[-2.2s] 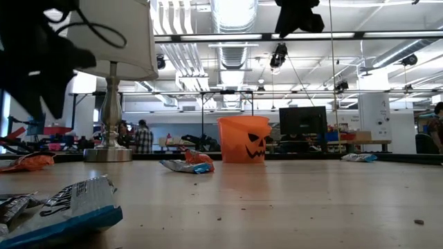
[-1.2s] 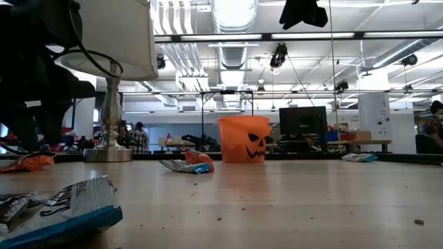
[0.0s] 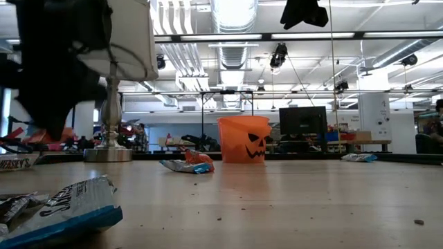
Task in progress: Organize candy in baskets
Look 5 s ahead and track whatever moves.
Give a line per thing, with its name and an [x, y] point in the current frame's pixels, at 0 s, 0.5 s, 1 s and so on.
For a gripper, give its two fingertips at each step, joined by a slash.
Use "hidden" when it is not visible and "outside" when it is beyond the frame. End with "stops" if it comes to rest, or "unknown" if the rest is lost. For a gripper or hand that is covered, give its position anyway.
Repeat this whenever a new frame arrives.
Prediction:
orange candy packet: [50, 136] [121, 93] [176, 74] [208, 75] [228, 75] [240, 91] hidden hidden hidden hidden hidden
robot's left gripper: [50, 142]/[52, 143] [137, 78]/[139, 78] [188, 74]/[189, 73] [212, 72]/[214, 72] [228, 79]/[230, 79] [238, 95]/[239, 94] [238, 95]/[243, 92] [201, 88]/[204, 87] [166, 86]/[170, 84] [158, 70]/[162, 67] [160, 60]/[163, 56]
robot's right gripper: [283, 25]/[285, 29] [285, 26]/[287, 30] [290, 28]/[292, 32] [288, 28]/[290, 32] [279, 27]/[281, 31] [280, 28]/[282, 32] [292, 34]/[294, 37] [329, 41]/[330, 44] [334, 62]/[336, 65] [291, 69]/[293, 74] [276, 57]/[278, 62]

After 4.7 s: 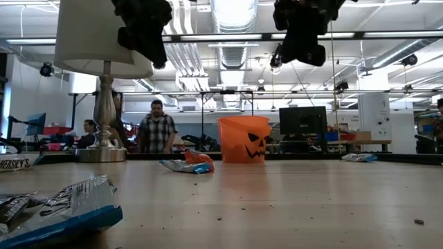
orange candy packet: [199, 160] [199, 160] [199, 160] [199, 160] [199, 160] [199, 160] [199, 160] [199, 160] [201, 161] [209, 150] [220, 119]
robot's left gripper: [161, 65]/[165, 62] [154, 54]/[156, 49] [94, 27]/[91, 15] [62, 12]/outside [46, 2]/outside [45, 2]/outside [47, 3]/outside [48, 2]/outside [48, 2]/outside stops
robot's right gripper: [282, 56]/[284, 62] [269, 49]/[270, 55] [260, 62]/[262, 68] [225, 61]/[227, 67] [218, 87]/[220, 94] [216, 66]/[219, 84] [202, 101]/[206, 115] [198, 137]/[204, 141] [198, 161]/[203, 163] [202, 153]/[204, 154] [209, 108]/[210, 109]

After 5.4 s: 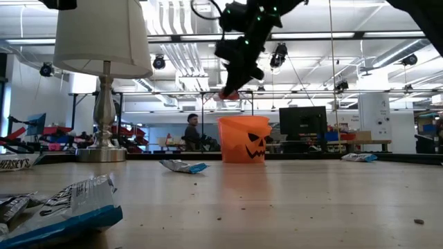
orange candy packet: [228, 95] [244, 103] hidden hidden hidden hidden hidden hidden hidden hidden hidden
robot's left gripper: [51, 6]/outside [51, 7]/outside [50, 7]/outside [52, 15]/[44, 1] [74, 15]/[62, 1] [103, 29]/[85, 19] [141, 45]/[112, 31] [146, 69]/[107, 52] [128, 129]/[67, 118] [120, 167]/[48, 159] [110, 208]/[42, 209]
robot's right gripper: [227, 94]/[228, 95] [242, 103]/[244, 104] [255, 101]/[260, 102] [289, 77]/[293, 80] [284, 58]/[288, 63] [281, 59]/[286, 64] [285, 57]/[290, 62] [295, 34]/[299, 40] [306, 15]/[310, 22] stops

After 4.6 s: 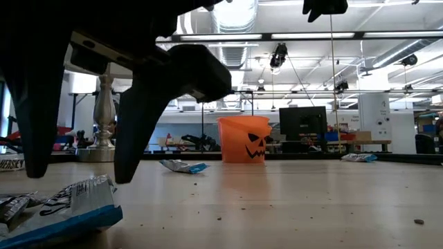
white and blue candy packet: [66, 213] [75, 209] [89, 188] [129, 109] [186, 16] [189, 5] [195, 3] [195, 6] [197, 7] [201, 6] [203, 4]
brown and silver candy packet: [15, 209] [9, 212] [7, 215] [8, 219] stops
robot's left gripper: [118, 174]/[45, 168] [109, 209]/[47, 210] [65, 201]/[46, 200] [122, 115]/[113, 112] [185, 18]/[181, 14] outside [197, 1]/[196, 0] [198, 3]/[196, 2] [197, 7]/[196, 6] [203, 5]/[202, 4] outside
robot's right gripper: [305, 16]/[309, 22] [306, 16]/[310, 22] [306, 16]/[309, 22] [306, 14]/[310, 21] [315, 2]/[317, 11] [303, 4]/[304, 21] outside outside outside outside outside

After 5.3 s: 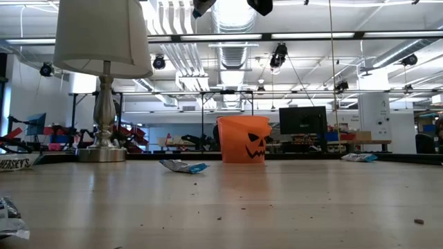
white and blue candy packet: [204, 3] [210, 3] [215, 3] hidden hidden hidden hidden hidden hidden hidden hidden
robot's left gripper: outside [210, 1]/outside [198, 14]/[194, 13] [179, 27]/[173, 27] [179, 29]/[174, 29] [184, 26]/[179, 26] [176, 31]/[170, 31] [169, 34]/[163, 34] [169, 35]/[164, 35] [170, 40]/[166, 40] [170, 40]/[166, 40]

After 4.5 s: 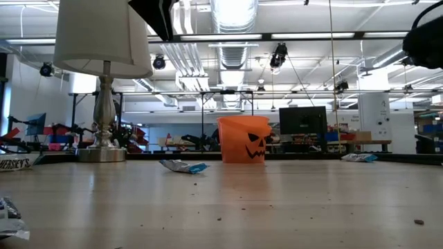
dark brown candy packet: hidden hidden hidden hidden hidden [390, 83] [329, 31] hidden hidden hidden hidden
robot's left gripper: [170, 40]/[166, 40] [170, 40]/[166, 40] [170, 40]/[166, 40] [170, 40]/[166, 41] [168, 41]/[164, 41] [166, 42]/[161, 42] [155, 35]/[147, 28] outside outside outside outside
robot's right gripper: outside outside outside outside outside [417, 116]/[418, 116] [322, 36]/[322, 37] outside outside outside outside

